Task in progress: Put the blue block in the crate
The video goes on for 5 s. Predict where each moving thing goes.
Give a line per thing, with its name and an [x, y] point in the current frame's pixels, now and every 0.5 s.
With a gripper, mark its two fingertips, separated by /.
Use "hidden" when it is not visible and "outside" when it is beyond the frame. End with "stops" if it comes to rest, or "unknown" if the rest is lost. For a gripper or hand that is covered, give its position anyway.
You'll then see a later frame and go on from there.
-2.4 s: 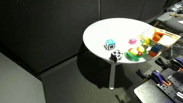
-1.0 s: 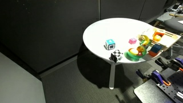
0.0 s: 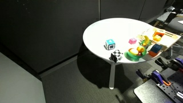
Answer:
blue block: [156, 49] [156, 49] [156, 49] [156, 49] [156, 49] [156, 49] [156, 49] [156, 49] [156, 48] [158, 46] [162, 43]
gripper: [169, 22]/[164, 27] [165, 28]/[160, 34] [164, 33]/[159, 38] [164, 34]/[159, 39] [164, 36]/[159, 41] [164, 41]/[160, 46] [163, 43]/[159, 48] [159, 45]/[156, 51] [156, 48]/[154, 51] [159, 46]/[157, 49] [163, 43]/[160, 45]

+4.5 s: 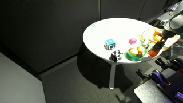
blue block: [158, 46] [162, 42] [163, 36] [160, 32] [157, 30] [153, 30] [152, 32] [150, 36] [150, 34] stops
gripper: [159, 46]/[157, 49] [163, 42]/[160, 45] [163, 36]/[161, 39] [161, 32]/[158, 35] [158, 30]/[155, 32] [154, 30]/[151, 32] [154, 30]/[150, 32] [156, 28]/[151, 31] [156, 30]/[151, 33] [157, 34]/[152, 37] [161, 36]/[156, 39]

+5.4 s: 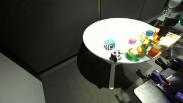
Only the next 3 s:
gripper: [163, 37]/[158, 40] [165, 38]/[159, 41] [167, 37]/[160, 41] [164, 35]/[158, 39] [162, 33]/[155, 38] [168, 30]/[161, 35] [176, 26]/[169, 32]

